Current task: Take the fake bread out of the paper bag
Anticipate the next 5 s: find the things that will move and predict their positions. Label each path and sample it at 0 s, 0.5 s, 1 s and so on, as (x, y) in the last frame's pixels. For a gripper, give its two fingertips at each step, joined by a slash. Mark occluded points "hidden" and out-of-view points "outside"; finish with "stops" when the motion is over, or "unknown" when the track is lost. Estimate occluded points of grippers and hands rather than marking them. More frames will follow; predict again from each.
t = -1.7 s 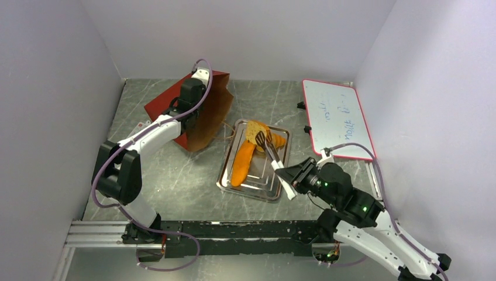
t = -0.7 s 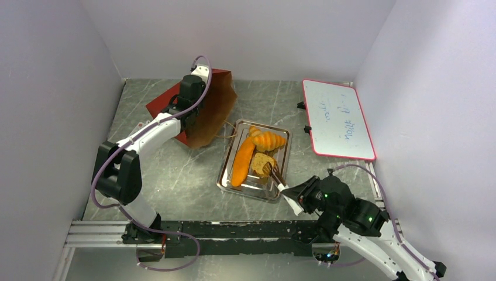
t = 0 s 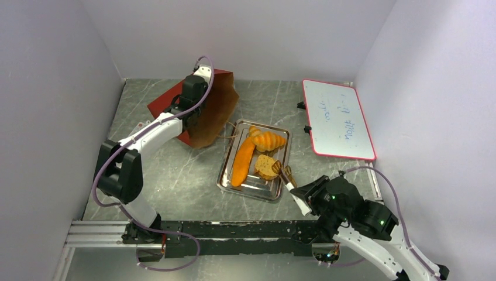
red paper bag: (198, 107) (198, 107) (198, 107) (198, 106) (195, 106) (193, 106) (189, 104) (184, 99) stops
white-handled tongs: (291, 187) (297, 190) (301, 195) (297, 197) (291, 189) (286, 180) (273, 167) (253, 150) (234, 144) (228, 145) (229, 147)
robot's left gripper: (197, 94)/(197, 94) (197, 94)/(198, 94) (197, 93)/(197, 93) (196, 93)/(196, 93) (194, 94)/(194, 94) (192, 94)/(192, 94) (183, 93)/(183, 93) (170, 89)/(170, 89) stops
robot's right gripper: (292, 191)/(296, 197) (297, 192)/(299, 195) (300, 199)/(302, 202) (295, 204)/(297, 207) (282, 199)/(284, 202) (275, 192)/(277, 195) (280, 173)/(283, 176) (249, 157)/(252, 160) (228, 142)/(229, 145) (226, 133)/(226, 137) (228, 139)/(229, 143)

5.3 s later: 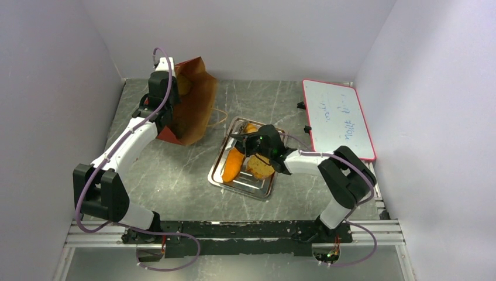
red paper bag: (183, 102) (183, 104) (181, 107) (183, 105) (185, 105) (186, 108) (188, 111) (191, 112) (193, 112) (195, 112) (197, 111)
metal tray: (247, 158) (248, 151) (246, 137) (246, 124) stops
white-handled tongs: (231, 145) (234, 135) (236, 120) (236, 107) (241, 101) (245, 107) (229, 128) (210, 152) (201, 159) stops
yellow bread slice: (261, 165) (260, 159) (259, 144) (258, 130) stops
long orange bread loaf: (236, 158) (235, 152) (235, 138) (234, 124) stops
striped croissant: (262, 137) (262, 131) (260, 118) (260, 106) stops
brown bread slice: (177, 128) (176, 129) (174, 130) hidden (178, 127) (181, 129) (181, 132) (184, 133) (186, 133) stops
rounded tan bread piece: (183, 85) (183, 88) (185, 92) (182, 89) (185, 88) (195, 88) (200, 91) (205, 91) (209, 91) stops
robot's left gripper: (170, 91)/(170, 91) (170, 92)/(171, 92) (174, 95)/(174, 95) (174, 92)/(175, 92) (173, 90)/(173, 90) (178, 96)/(178, 96) (181, 96)/(182, 96) (186, 100)/(186, 100) (189, 99)/(189, 99) stops
robot's right gripper: (231, 137)/(231, 140) (234, 129)/(233, 133) (234, 114)/(233, 118) (232, 102)/(232, 105) (237, 101)/(239, 104) (242, 115)/(245, 117) (223, 143)/(225, 145) (205, 161)/(207, 163) (198, 163)/(200, 168) (197, 166)/(199, 172) (195, 166)/(197, 172)

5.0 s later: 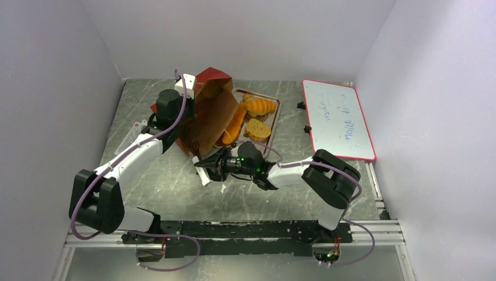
robot's left gripper: (193, 99)/(193, 99) (194, 100)/(194, 100) (198, 102)/(199, 102) (200, 103)/(200, 103) (199, 104)/(199, 104) (197, 103)/(197, 103) (199, 104)/(199, 104) (200, 104)/(200, 104) (200, 103)/(201, 103) (201, 104)/(201, 104) (202, 107)/(202, 107)
robot's right gripper: (195, 166)/(197, 172) (197, 166)/(199, 172) (198, 167)/(200, 173) (196, 167)/(198, 173) (200, 166)/(202, 170) (203, 160)/(205, 165) (204, 167)/(205, 171) (204, 168)/(206, 173) (204, 169)/(206, 174) (201, 167)/(203, 173) (199, 166)/(200, 172)

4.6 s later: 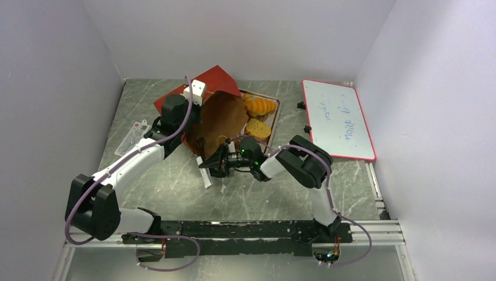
red paper bag: (203, 110) (202, 112) (200, 111) (199, 113) (194, 111) (186, 107) stops
white-handled tongs: (202, 162) (200, 161) (199, 159) (198, 159) (206, 152) (215, 144) (235, 146) (250, 150) (253, 155) stops
brown bread slice: hidden hidden hidden hidden hidden (204, 104) (229, 110) (249, 116) (252, 121) (254, 122) (256, 122)
robot's left gripper: (201, 105)/(202, 105) (202, 108)/(203, 108) (203, 111)/(203, 111) (201, 111)/(201, 111) (192, 104)/(192, 104) (183, 98)/(184, 98) stops
robot's right gripper: (199, 167)/(201, 172) (198, 166)/(200, 171) (198, 163)/(199, 169) (197, 163)/(199, 167) (202, 156)/(204, 160) (213, 151)/(215, 154) (238, 144)/(239, 148) (249, 156)/(251, 160) (250, 159)/(252, 164) stops

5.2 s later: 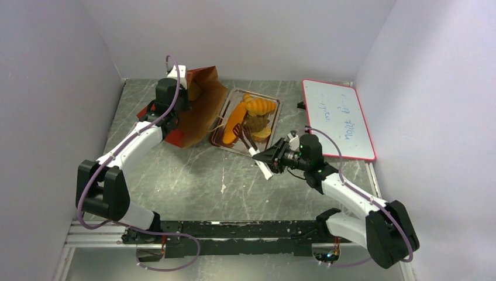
red paper bag: (186, 107) (186, 111) (187, 116) (191, 117) (193, 116) (192, 115) (191, 114) (192, 114) (194, 114) (195, 115) (197, 117)
white-handled tongs: (253, 151) (239, 148) (222, 147) (210, 138) (198, 128) (203, 135) (207, 138) (205, 135) (202, 132) (198, 131) (198, 132)
robot's left gripper: (184, 96)/(184, 96) (186, 104)/(186, 104) (188, 106)/(188, 106) (194, 109)/(194, 109) (191, 106)/(191, 106) (186, 104)/(186, 104) (185, 107)/(185, 107) (185, 107)/(186, 107) (186, 107)/(187, 107) (189, 112)/(190, 112) (192, 114)/(192, 114)
robot's right gripper: (254, 157)/(255, 161) (246, 143)/(248, 147) (221, 150)/(224, 155) (207, 142)/(209, 147) (195, 125)/(196, 130) (193, 129)/(198, 132) (206, 141)/(212, 141) (208, 141)/(214, 140) (209, 136)/(215, 134) stops

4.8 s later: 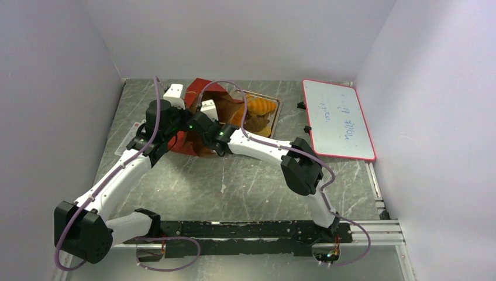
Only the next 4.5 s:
robot's left gripper: (192, 114)/(192, 114) (192, 114)/(192, 114) (191, 113)/(191, 113) (191, 113)/(191, 113) (187, 114)/(188, 114) (184, 113)/(184, 113) (186, 114)/(186, 114) (188, 114)/(189, 114) (184, 112)/(184, 112) (181, 112)/(181, 112)
robot's right gripper: (208, 137)/(214, 135) (206, 137)/(212, 136) (205, 137)/(211, 135) (205, 138)/(211, 136) (203, 134)/(210, 132) (202, 131)/(207, 129) (205, 134)/(210, 133) (207, 136)/(213, 135) (202, 133)/(209, 131) (201, 131)/(203, 131)

